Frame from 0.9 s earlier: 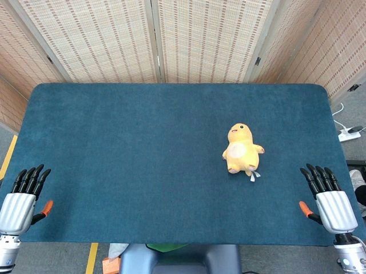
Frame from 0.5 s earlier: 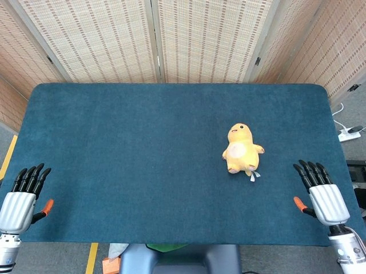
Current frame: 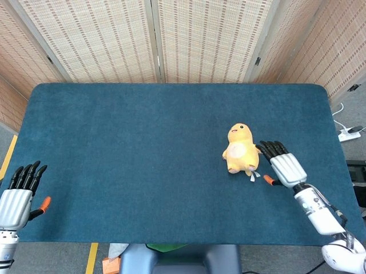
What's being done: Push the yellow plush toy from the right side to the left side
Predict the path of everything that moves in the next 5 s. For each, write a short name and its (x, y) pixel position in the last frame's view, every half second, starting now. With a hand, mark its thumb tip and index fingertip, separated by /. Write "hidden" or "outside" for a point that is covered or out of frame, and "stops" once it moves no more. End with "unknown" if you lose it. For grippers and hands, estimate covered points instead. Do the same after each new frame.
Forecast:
yellow plush toy: (242, 150) (238, 149) (228, 150) (157, 178) (152, 187) (153, 187) (153, 187) (153, 187) (153, 187) (149, 187) (129, 182)
left robot hand: (49, 197)/(47, 166) (47, 196)/(45, 165) (49, 197)/(45, 166) (46, 196)/(41, 163) (41, 196)/(34, 163) (43, 196)/(37, 163) (88, 197)/(93, 167) (139, 205)/(153, 175) (162, 208)/(180, 181) (158, 204)/(172, 185) (138, 198)/(150, 182)
right robot hand: (264, 176)/(256, 146) (245, 171)/(235, 143) (237, 171)/(225, 147) (174, 194)/(154, 177) (169, 200)/(149, 184) (184, 207)/(160, 180) (274, 210)/(272, 174) (305, 219)/(307, 182) (315, 222)/(321, 184) (319, 223)/(327, 185) (315, 224)/(323, 186)

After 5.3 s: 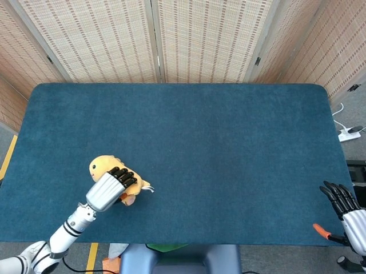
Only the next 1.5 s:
yellow plush toy: (117, 179) (81, 181) (83, 190) (85, 188)
left robot hand: (126, 195)/(137, 181) (91, 196)/(102, 183) (93, 201)/(102, 189) (95, 204)/(105, 176)
right robot hand: (313, 225)/(320, 187) (300, 225)/(303, 188) (291, 225)/(293, 188) (290, 227)/(292, 190)

